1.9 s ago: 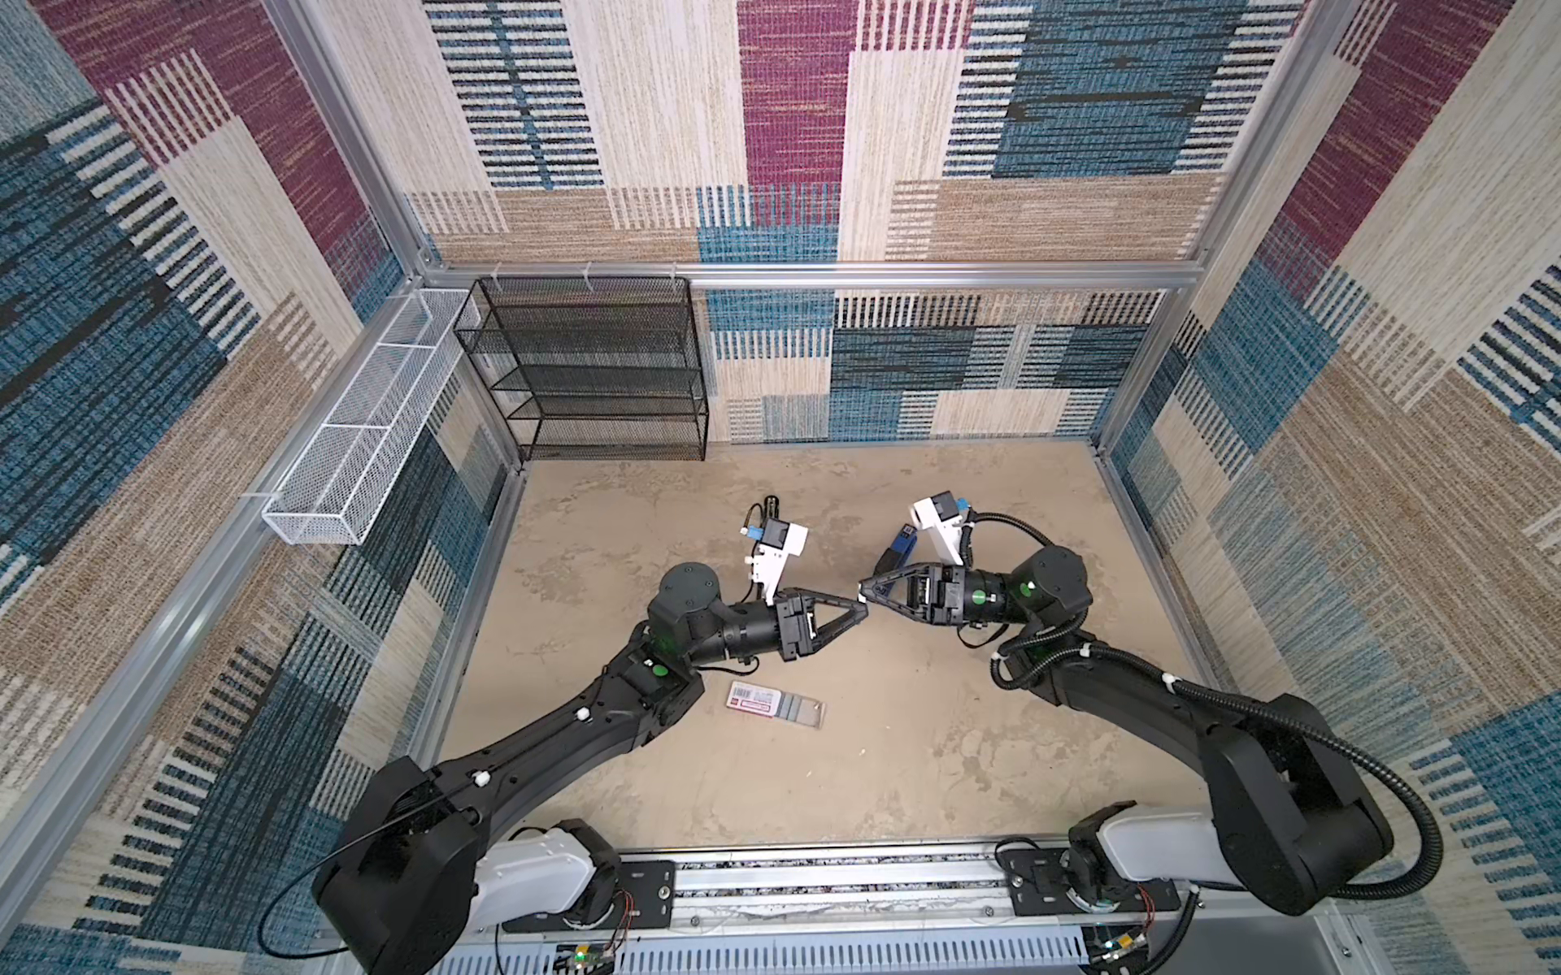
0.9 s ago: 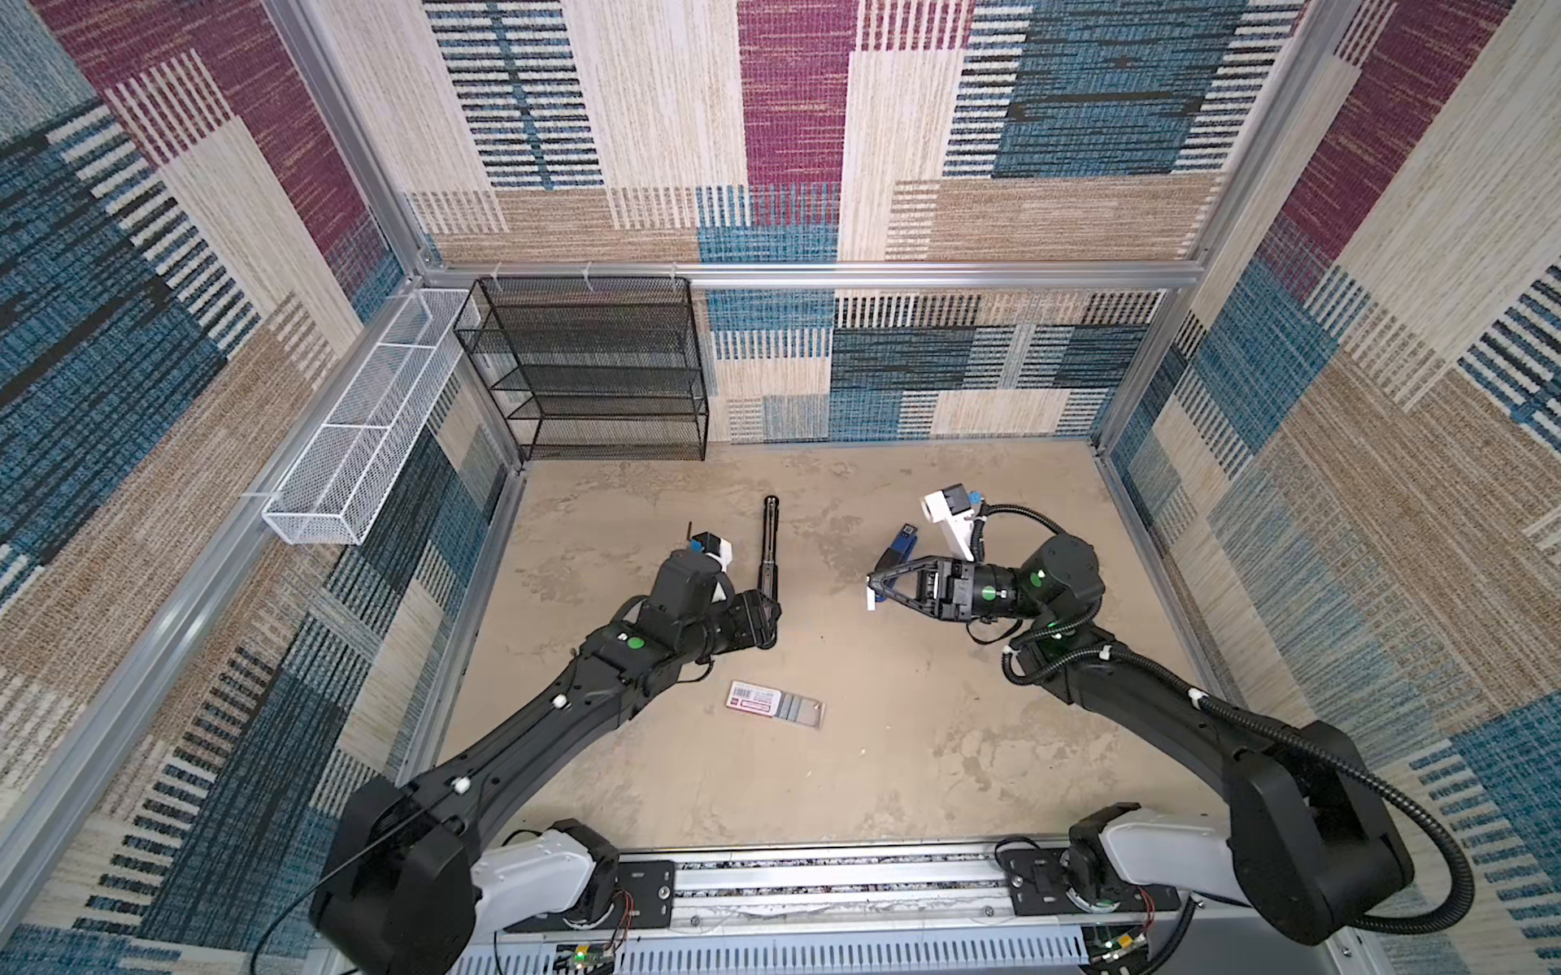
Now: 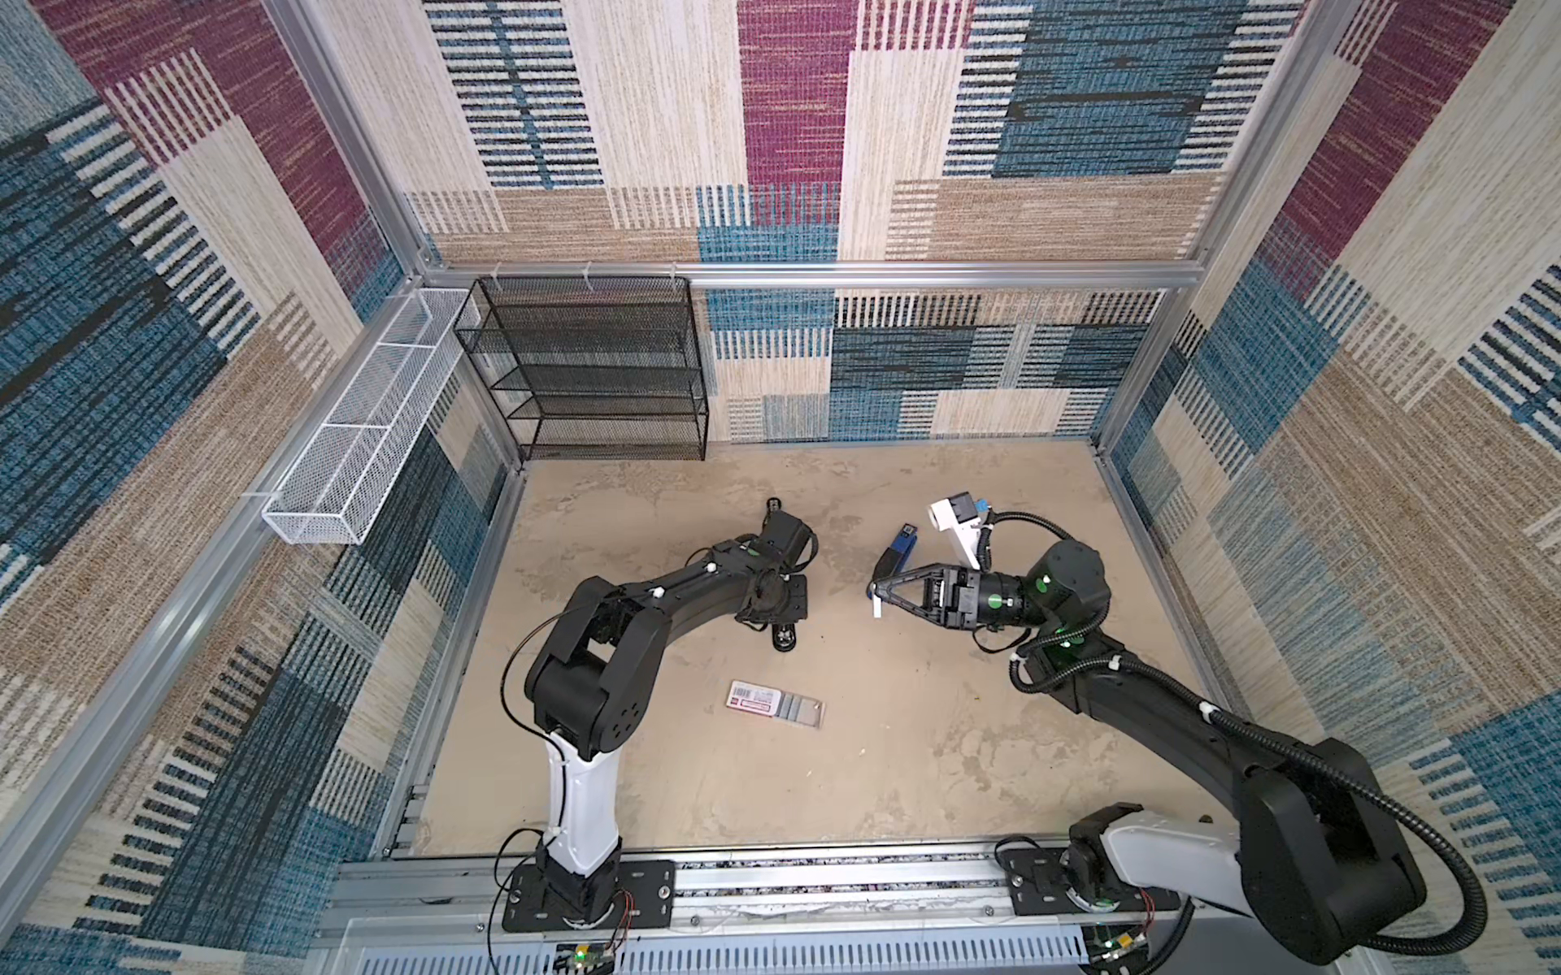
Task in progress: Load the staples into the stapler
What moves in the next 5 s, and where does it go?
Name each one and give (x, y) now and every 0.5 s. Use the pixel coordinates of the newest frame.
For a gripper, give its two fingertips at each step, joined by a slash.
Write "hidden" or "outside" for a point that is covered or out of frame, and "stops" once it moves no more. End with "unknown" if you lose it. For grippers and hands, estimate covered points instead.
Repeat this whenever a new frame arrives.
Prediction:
black stapler: (780, 575) (822, 594) (839, 602) stops
silver staple strip: (876, 607) (882, 600) (887, 586) (881, 569) (873, 551) hidden hidden hidden hidden hidden hidden
robot's left gripper: (779, 611)/(793, 611) (815, 638)/(840, 637) (858, 660)/(881, 658) (767, 667)/(792, 663) (746, 672)/(772, 666) (749, 676)/(774, 670) stops
robot's right gripper: (878, 587)/(876, 586) (881, 585)/(880, 583) (892, 569)/(891, 568) (884, 548)/(886, 548) (855, 548)/(862, 548) (840, 574)/(848, 572) (844, 576)/(853, 574) (841, 589)/(849, 587) stops

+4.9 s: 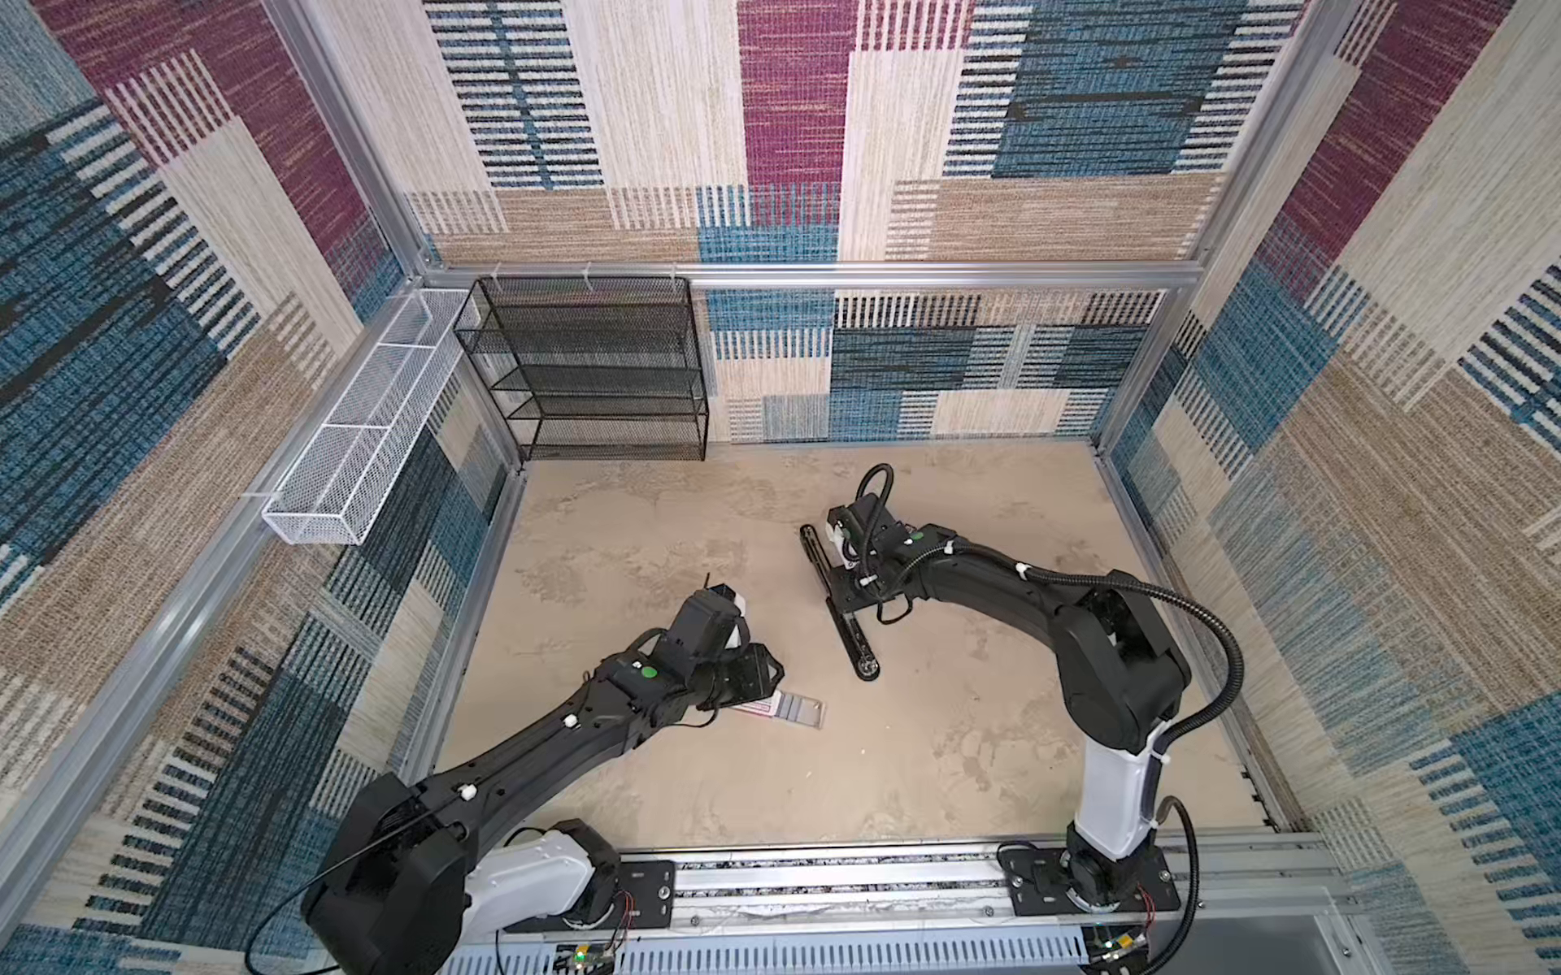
robot's right gripper: (835, 595)/(851, 589) (820, 593)/(840, 586) (822, 604)/(841, 598) (823, 611)/(843, 604) (825, 624)/(849, 616) (839, 659)/(863, 651) (824, 631)/(855, 621) (820, 628)/(849, 619) (834, 660)/(863, 650) (848, 647)/(881, 641) (822, 627)/(838, 624)

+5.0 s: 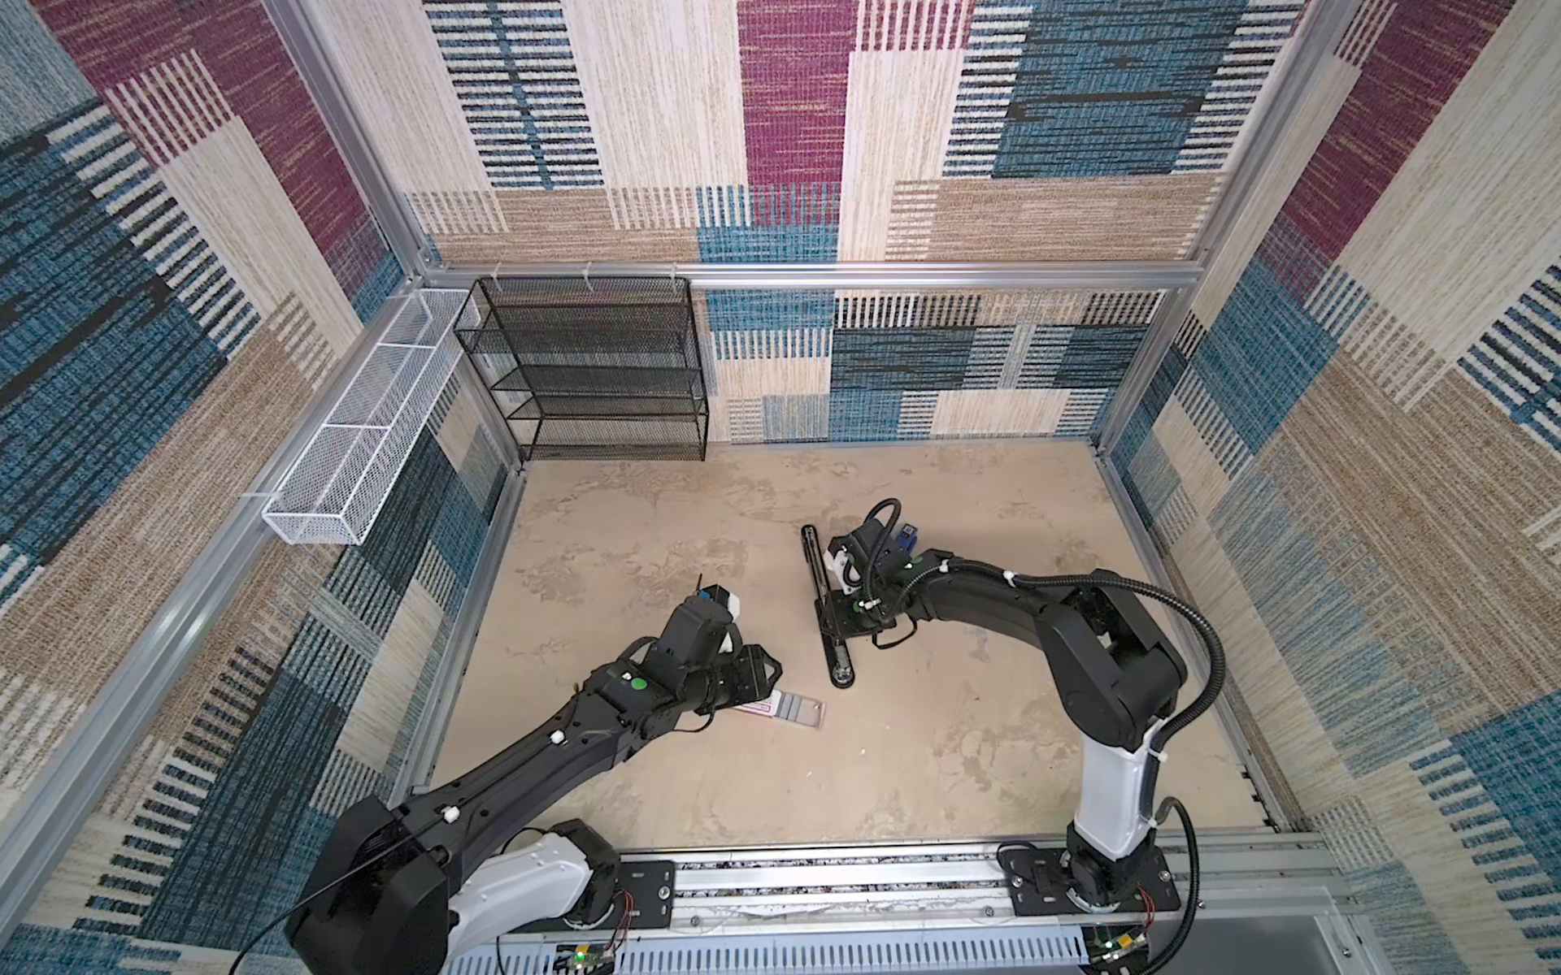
black stapler: (827, 604) (805, 587) (766, 602) (766, 602) (768, 602) (770, 602) (772, 602) (775, 601) stops
robot's left gripper: (755, 676)/(780, 669) (745, 678)/(770, 671) (713, 657)/(745, 647) (718, 622)/(758, 617) (755, 578)/(793, 580) (767, 578)/(801, 583) (776, 582)/(792, 585) (777, 580)/(791, 583) (779, 572)/(792, 576) stops
robot's right gripper: (822, 627)/(838, 624) (791, 601)/(813, 599) (743, 621)/(764, 619) (806, 573)/(830, 572) (841, 566)/(866, 568) (845, 569)/(870, 572) (845, 571)/(870, 574) (841, 549)/(864, 555) (821, 505)/(839, 516) (805, 509)/(817, 524) (802, 516)/(809, 525)

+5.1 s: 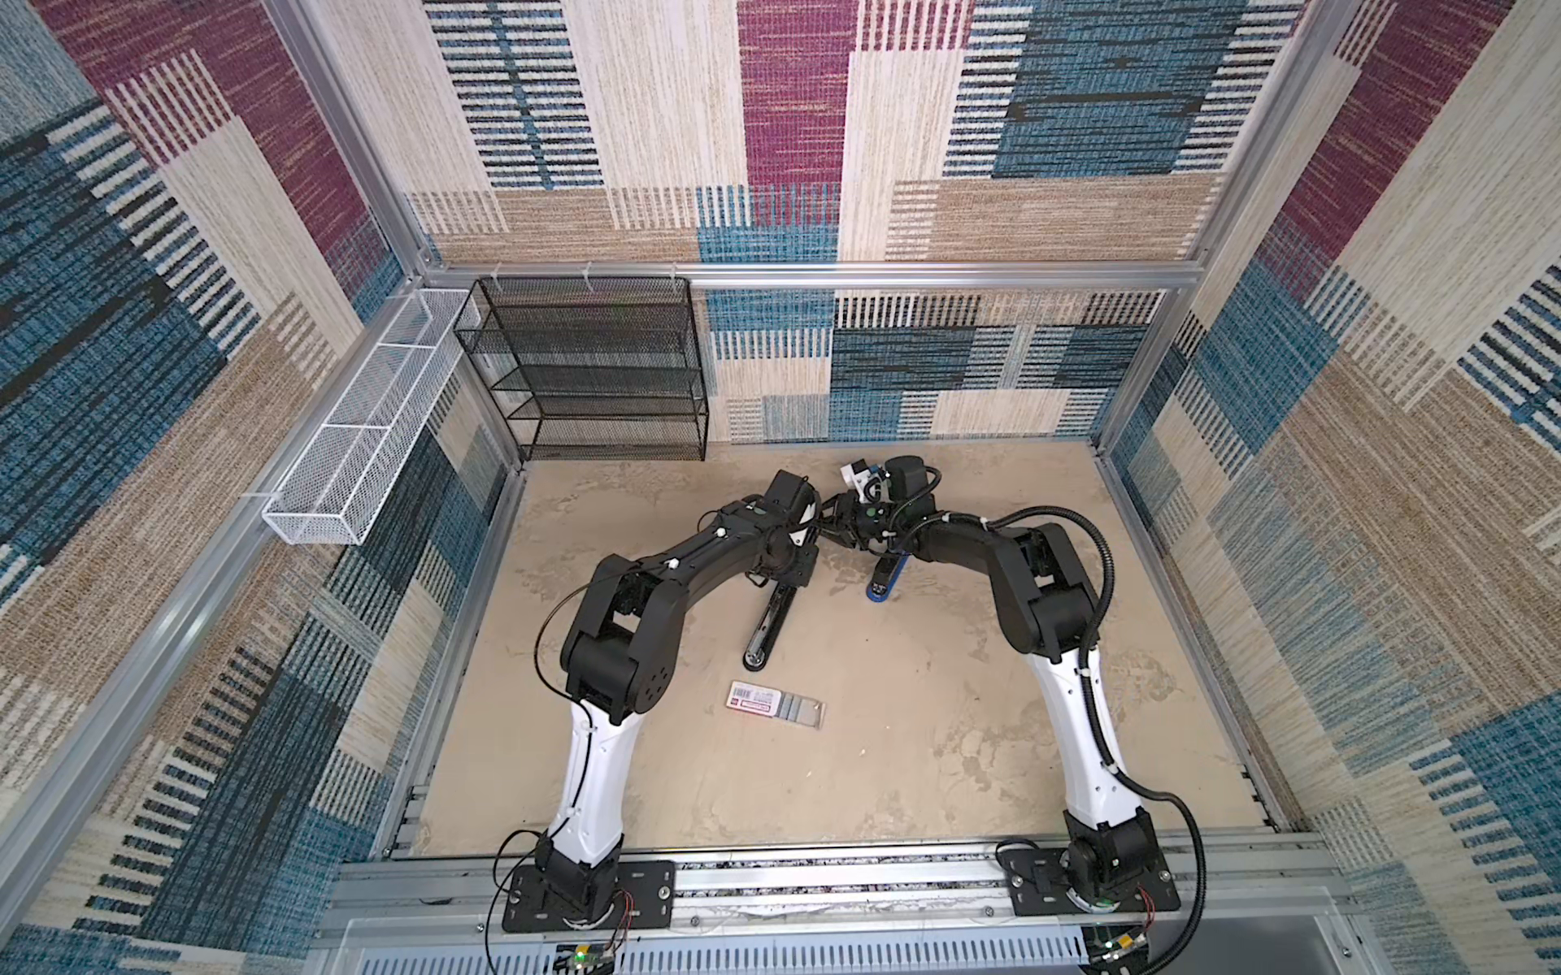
robot's left gripper: (790, 569)/(804, 573) (784, 558)/(807, 564) (743, 593)/(772, 597) (710, 672)/(742, 677) (728, 657)/(751, 661) (735, 649)/(754, 653) (739, 643)/(756, 647) (724, 633)/(753, 639) (725, 638)/(750, 644) (719, 646)/(756, 654) (699, 652)/(741, 655)

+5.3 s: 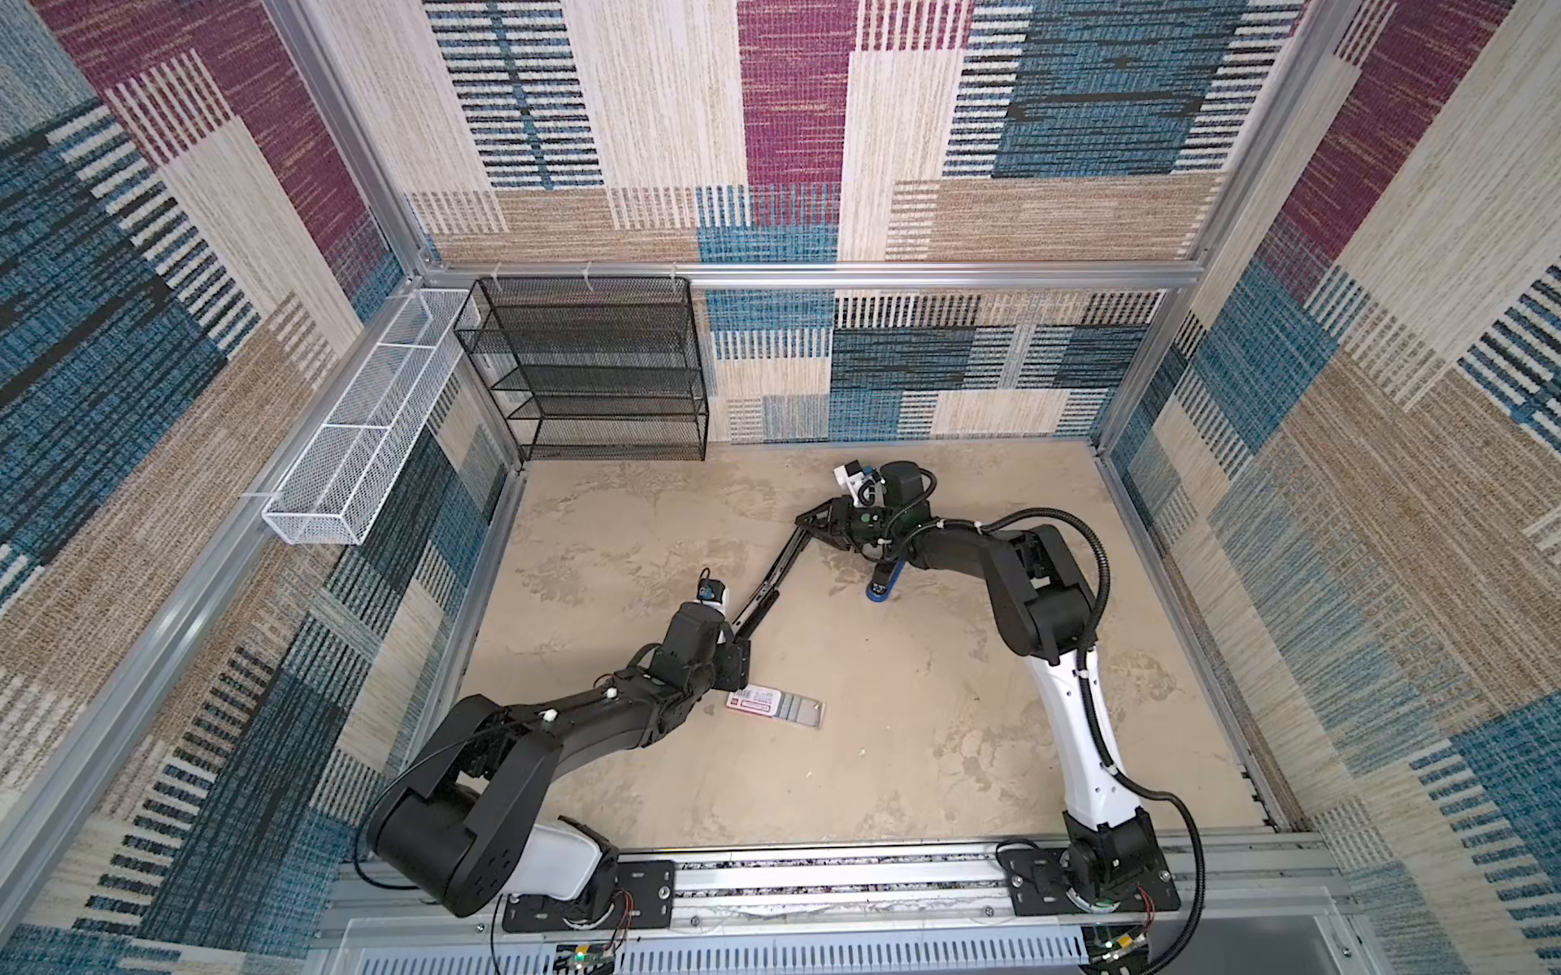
robot's left gripper: (708, 642)/(748, 648) (724, 650)/(746, 655) (727, 647)/(748, 652) (741, 650)/(747, 652) (742, 649)/(751, 652) (749, 638)/(758, 640) (754, 630)/(762, 632) (753, 627)/(761, 629) (751, 623)/(759, 625) stops
robot's right gripper: (797, 520)/(803, 527) (797, 520)/(802, 527) (797, 522)/(803, 528) (797, 522)/(803, 528) (799, 516)/(805, 522) (791, 505)/(800, 509) (779, 506)/(791, 507) (769, 516)/(782, 513) (756, 530)/(771, 522) (747, 543)/(763, 530) (746, 554)/(763, 539)

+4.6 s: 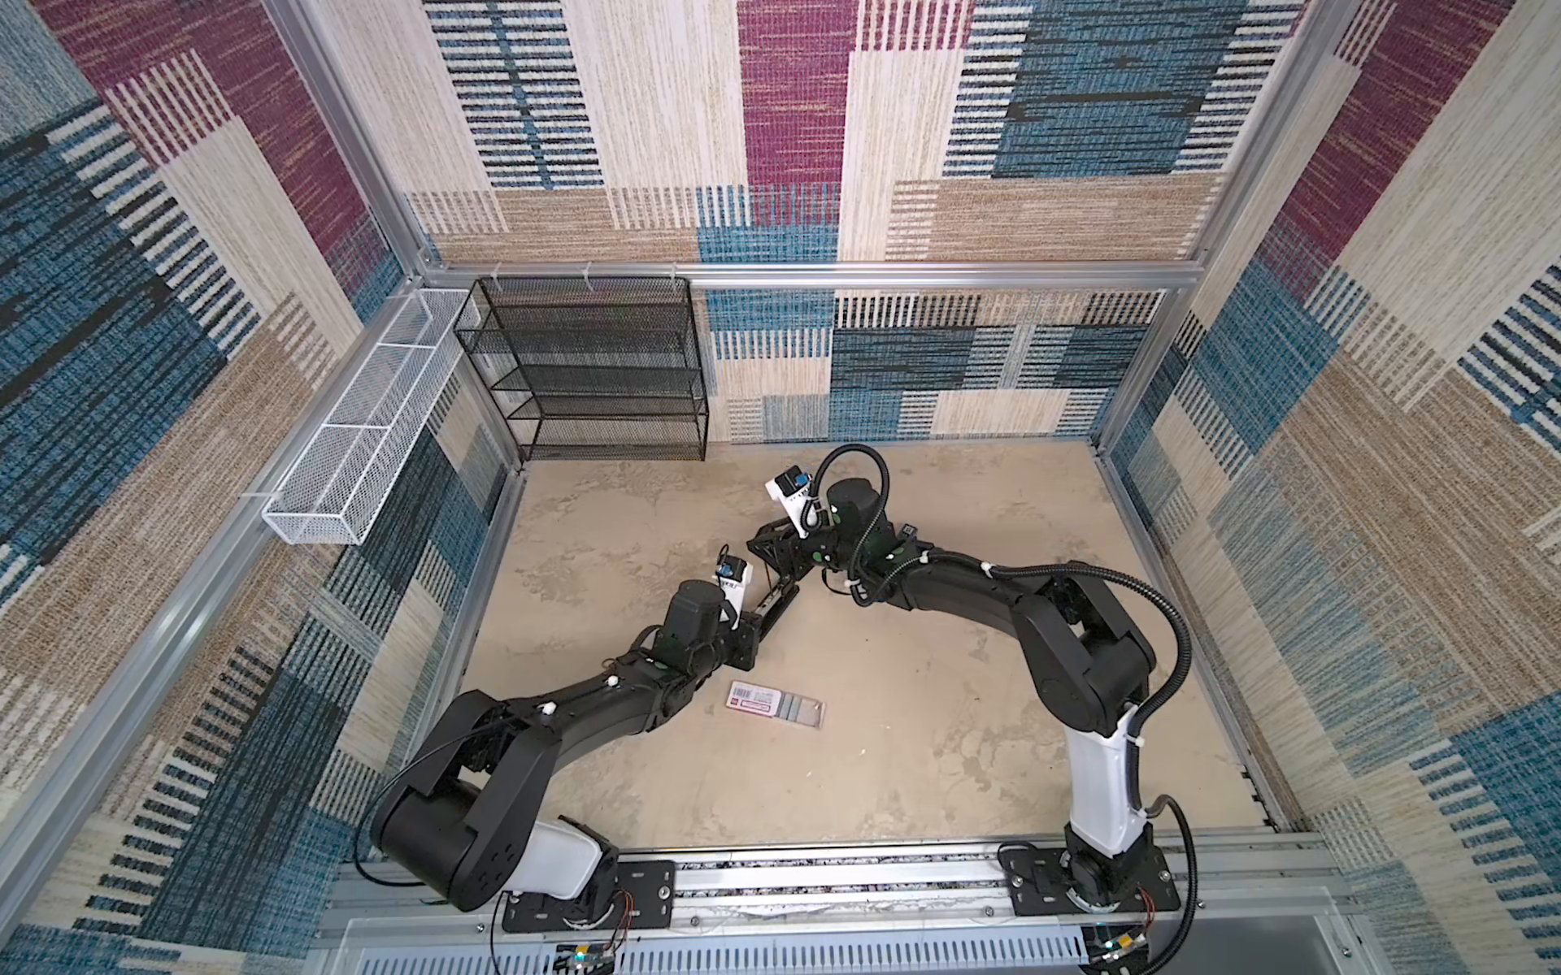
black stapler: (771, 595) (771, 600) (768, 602) (769, 605) (777, 599) (799, 594) (807, 592) (807, 592) (807, 590) (809, 588) (821, 576)
robot's left gripper: (752, 617)/(760, 619) (753, 610)/(761, 612) (753, 604)/(761, 607) (755, 606)/(764, 609) (764, 606)/(772, 609) (786, 613)/(799, 619) (772, 588)/(805, 602) (782, 579)/(815, 592) (788, 604)/(802, 610) (791, 603)/(806, 610) (800, 588)/(815, 593)
robot's right gripper: (747, 546)/(763, 533) (745, 556)/(762, 541) (742, 568)/(760, 549) (735, 588)/(756, 567) (786, 567)/(813, 554) (836, 580)/(865, 573) (847, 575)/(878, 568) (860, 586)/(891, 579) (865, 583)/(896, 576) stops

